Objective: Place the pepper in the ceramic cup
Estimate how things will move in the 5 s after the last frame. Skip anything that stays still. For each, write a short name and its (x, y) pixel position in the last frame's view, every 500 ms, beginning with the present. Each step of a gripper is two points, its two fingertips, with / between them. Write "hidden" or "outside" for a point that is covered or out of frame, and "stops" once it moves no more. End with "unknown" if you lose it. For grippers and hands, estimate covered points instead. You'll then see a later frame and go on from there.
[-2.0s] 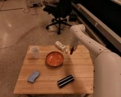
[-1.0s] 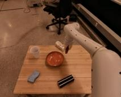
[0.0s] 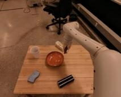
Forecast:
dark red dried pepper: (66, 50) (65, 50) (64, 49) (63, 48) (61, 48) (59, 48) (58, 47) (58, 47) (57, 46) (56, 45) (53, 45)
robot's right gripper: (67, 49)/(62, 49) (65, 49)/(61, 49) (66, 49)/(61, 49) (63, 49)/(58, 49) (63, 48)/(58, 48) (61, 47)/(56, 48) (59, 47)/(54, 47) (59, 46)/(54, 47) (58, 45)/(53, 46) (57, 45)/(52, 46) (55, 44)/(51, 45)

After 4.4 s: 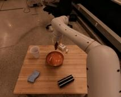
dark red dried pepper: (56, 45) (54, 45) (52, 45) (50, 44) (50, 43) (47, 43) (44, 43) (42, 43) (41, 44) (40, 44) (38, 44)
robot's right gripper: (57, 45)/(52, 46) (56, 44)/(51, 45) (53, 44)/(48, 45) (51, 43)/(46, 43) (49, 42)/(45, 43) (48, 43)/(43, 44) (46, 42)/(41, 43) (42, 42)/(38, 44) (42, 43)/(37, 44) (40, 43)/(35, 45) (40, 44)/(35, 45)

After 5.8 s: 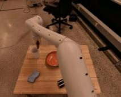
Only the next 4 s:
dark red dried pepper: (38, 45) (37, 45) (36, 45) (36, 46) (36, 47) (35, 47) (35, 48) (35, 49) (35, 49)
robot's right gripper: (39, 44)/(33, 46) (38, 44)/(33, 45) (37, 45)/(33, 47) (36, 45)/(32, 46) (37, 46)/(32, 47) (36, 47)/(31, 48) (38, 46)/(31, 48) stops

